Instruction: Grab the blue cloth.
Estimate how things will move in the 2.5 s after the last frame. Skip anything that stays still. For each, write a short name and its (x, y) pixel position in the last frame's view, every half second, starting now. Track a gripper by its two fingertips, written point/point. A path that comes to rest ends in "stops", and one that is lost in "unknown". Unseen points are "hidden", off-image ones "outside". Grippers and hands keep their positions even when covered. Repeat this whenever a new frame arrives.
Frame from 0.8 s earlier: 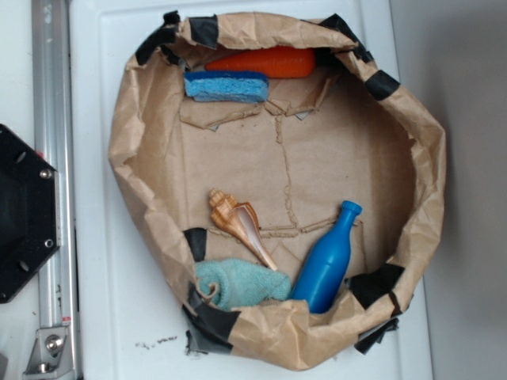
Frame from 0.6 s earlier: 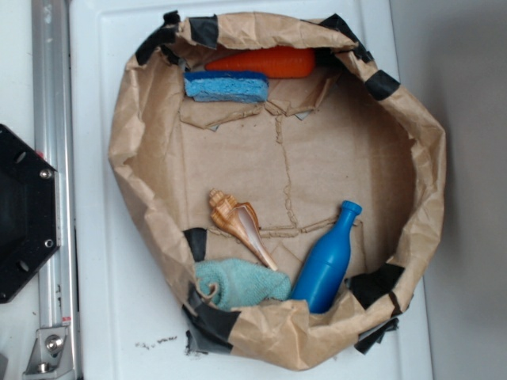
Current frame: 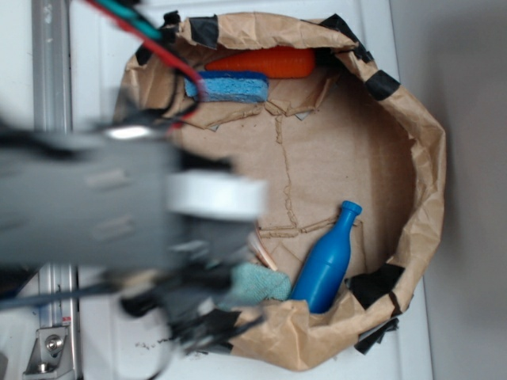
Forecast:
light blue cloth: (240, 284) (240, 284) (240, 284) (237, 284) (223, 282) (215, 280)
robot's right gripper: (135, 151)/(166, 249) (226, 131)/(279, 196) (185, 166)/(238, 222) (216, 242)/(263, 293) (209, 282)/(235, 316) (214, 266)/(223, 287)

